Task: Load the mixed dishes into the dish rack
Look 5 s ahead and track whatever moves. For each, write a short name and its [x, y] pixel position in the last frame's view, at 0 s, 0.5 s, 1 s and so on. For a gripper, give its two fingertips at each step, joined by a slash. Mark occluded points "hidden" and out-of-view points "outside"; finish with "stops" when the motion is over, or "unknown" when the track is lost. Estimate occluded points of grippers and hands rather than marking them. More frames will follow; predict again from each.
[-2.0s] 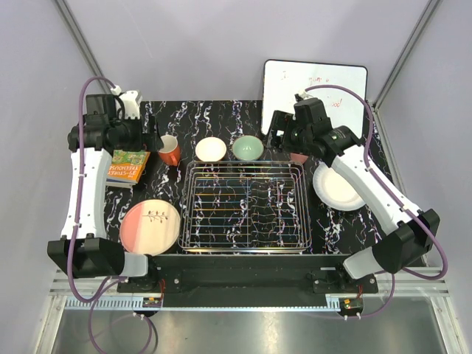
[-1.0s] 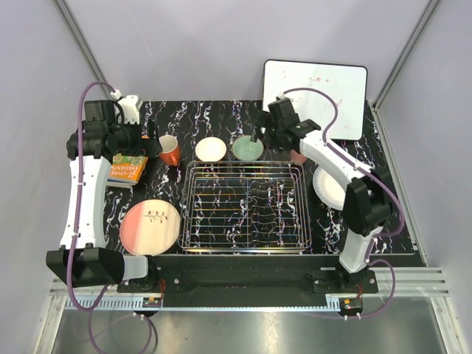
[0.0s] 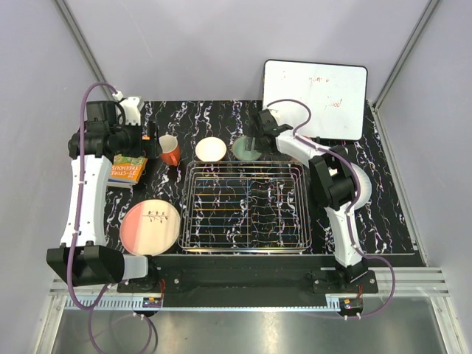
green bowl: [248, 148] [247, 148] [247, 147] [249, 147] hidden hidden hidden [289, 195] [286, 201] stops
robot's right gripper: [251, 149]/[271, 152] [253, 150]/[265, 152] [256, 150]/[261, 152] [267, 150]/[269, 151] [273, 129]/[275, 129] [295, 153]/[298, 154] [307, 177]/[309, 177] [306, 187]/[308, 187] [299, 194]/[301, 193] [283, 192]/[303, 187] [248, 144]/[276, 142]

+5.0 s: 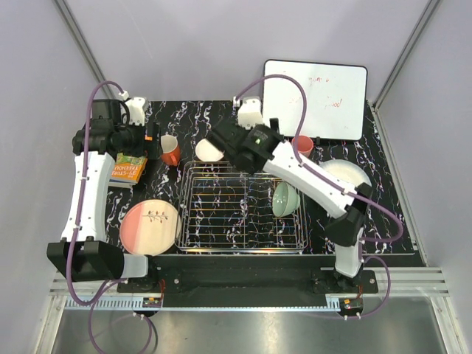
green bowl: [285, 199] [285, 199] [285, 199] [285, 199] [285, 199] [285, 199] [285, 199] [285, 199] [284, 195] [281, 160] hidden
orange bowl with white inside: [211, 149] [211, 149] [211, 149] [211, 149] [211, 149] [223, 139] [253, 126] [285, 142] [300, 162] [293, 167] [294, 170]
wire dish rack: [242, 206] [242, 206] [242, 206] [242, 206] [242, 206] [242, 206] [242, 206] [242, 206] [241, 201] [248, 183] [252, 179]
robot's left gripper: [136, 148]/[162, 151] [132, 149]/[159, 153] [134, 151]/[160, 156] [136, 153]/[162, 157] [153, 160]/[175, 166] [176, 151]/[194, 161] [192, 146]/[207, 158] [202, 157]/[215, 170] [208, 160]/[212, 164] [203, 152]/[209, 156] [195, 160]/[202, 168]
robot's right gripper: [248, 144]/[276, 142] [225, 116]/[248, 115] [222, 143]/[241, 141] [217, 151]/[233, 151] [220, 154]/[225, 154] [231, 151]/[232, 151] [273, 117]/[274, 117] [309, 144]/[309, 144] [318, 165]/[319, 165] [308, 170]/[308, 169] [316, 165]/[317, 164]

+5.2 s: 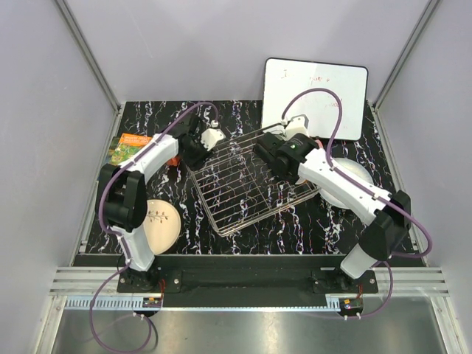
green bowl: hidden hidden [280, 150] [279, 151] [279, 152] [278, 153] [278, 153] [283, 159] [294, 171] stops
orange bowl with white inside: [296, 171] [301, 170] [300, 173] [295, 179] [296, 181] [296, 183] [295, 184] [295, 191] [294, 205] stops
robot's left gripper: [194, 160]/[200, 169] [190, 153]/[203, 166] [192, 174]/[204, 185] [192, 175]/[204, 186] [191, 174]/[203, 185] [187, 183]/[199, 193] [179, 188]/[191, 198] [174, 188]/[186, 197] [178, 171]/[190, 179] [175, 179]/[187, 189] [148, 177]/[161, 186]
robot's right gripper: [319, 162]/[320, 162] [329, 165]/[329, 165] [313, 170]/[313, 170] [287, 184]/[294, 179] [272, 180]/[291, 173] [311, 154]/[331, 156] [319, 168]/[338, 172] [322, 187]/[337, 192] [316, 212]/[332, 215] [310, 196]/[331, 200] [305, 177]/[327, 182]

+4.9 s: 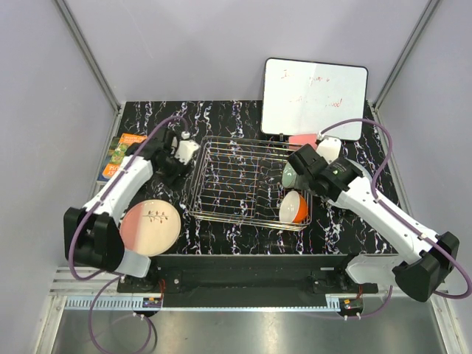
white plate: [344, 183] [344, 183] [344, 183] [344, 183] [344, 183] [344, 183] [344, 182] [343, 180] [344, 177] [341, 175] [336, 170]
robot's left gripper: [168, 179]/[180, 188] [144, 182]/[157, 191] [146, 182]/[159, 190] [148, 173]/[160, 181] stops
robot's right gripper: [306, 182]/[327, 187] [301, 162]/[321, 169] [339, 156]/[353, 171] [346, 184]/[357, 203] [339, 203]/[348, 222] [341, 200]/[345, 219] [342, 201]/[344, 210] [344, 200]/[345, 205] [366, 176]/[366, 176] [363, 185]/[363, 185] [355, 198]/[355, 198]

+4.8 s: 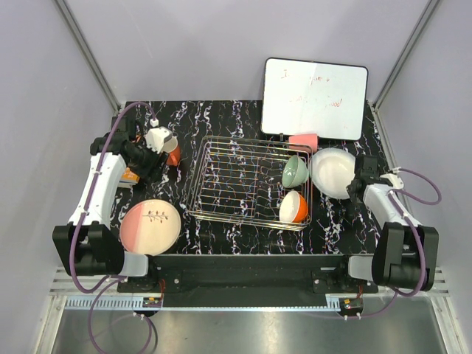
white plate: [337, 173] [334, 163] [333, 161] [333, 161] [334, 161] [335, 160] [342, 168] [344, 149] [336, 82] [306, 104] [285, 134]
robot's left gripper: [148, 171]/[161, 179] [147, 172]/[159, 180] [146, 173]/[159, 181] [145, 173]/[158, 181] [145, 173]/[158, 181] [145, 173]/[158, 181] [145, 161]/[158, 168] [148, 163]/[161, 170] stops
robot's right gripper: [356, 198]/[356, 198] [355, 184]/[360, 205] [357, 177]/[358, 197] [355, 166]/[354, 181] [351, 165]/[351, 177] [348, 167]/[348, 169] [356, 178]/[357, 179] [361, 155]/[362, 156] [380, 60]/[382, 60] [300, 100]/[302, 98] [284, 115]/[285, 113]

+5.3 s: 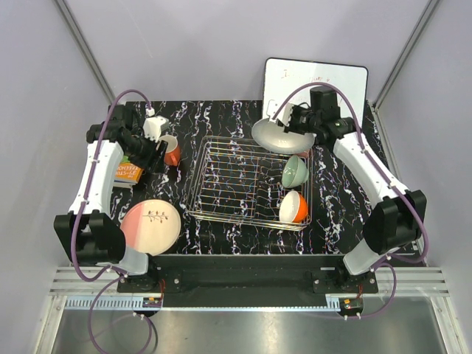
white plate: [283, 136] [275, 140] [270, 145] [274, 149] stops
robot's left gripper: [151, 165]/[163, 171] [152, 169]/[164, 175] [152, 169]/[164, 175] [152, 169]/[164, 175] [152, 170]/[165, 176] [152, 171]/[165, 177] [152, 171]/[164, 177] [150, 169]/[162, 176] [127, 169]/[141, 175] [100, 202]/[113, 206] [114, 226]/[126, 230]
robot's right gripper: [283, 120]/[284, 118] [273, 125]/[273, 123] [269, 131]/[269, 129] [274, 137]/[275, 135] [273, 137]/[274, 134] [269, 142]/[276, 118] [281, 147]/[291, 124] [288, 147]/[303, 124] [268, 120]/[295, 104] [197, 163]/[217, 148] [206, 208]/[222, 189]

